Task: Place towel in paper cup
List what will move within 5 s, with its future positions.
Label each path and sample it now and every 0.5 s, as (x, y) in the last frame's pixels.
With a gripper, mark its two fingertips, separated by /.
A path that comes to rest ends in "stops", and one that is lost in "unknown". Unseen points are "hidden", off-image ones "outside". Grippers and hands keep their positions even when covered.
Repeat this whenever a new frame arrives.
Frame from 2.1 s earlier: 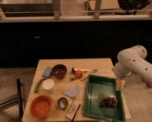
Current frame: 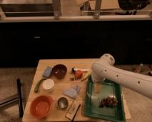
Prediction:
robot's right gripper: (96, 91)/(92, 74) (92, 90)/(88, 74) (90, 90)/(86, 75) (88, 90)/(84, 75) (84, 94)/(77, 78) (80, 96)/(72, 81) (78, 96)/(69, 82) (77, 97)/(68, 83) (78, 98)/(70, 84) (78, 99)/(71, 85) (77, 100)/(72, 85)

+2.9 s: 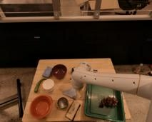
robot's right gripper: (78, 96)/(70, 82) (77, 97)/(68, 83) (78, 98)/(70, 84) (78, 99)/(71, 85) (78, 100)/(71, 85) (77, 100)/(72, 86) (77, 101)/(72, 87) stops

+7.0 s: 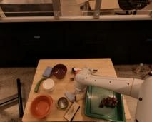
grey-blue towel: (72, 96) (72, 95) (68, 92) (65, 89) (65, 88) (60, 86) (56, 84) (50, 87) (46, 87) (45, 86) (43, 85)
robot's right gripper: (76, 96)/(75, 93) (75, 94)/(75, 93) (73, 91)/(72, 90) (70, 88)/(69, 87) (70, 86)/(69, 85) (67, 84)/(67, 83) (61, 81)/(60, 80) (54, 82)/(53, 82) (49, 84)/(48, 84) (48, 83)/(47, 82) (49, 83)/(43, 80)

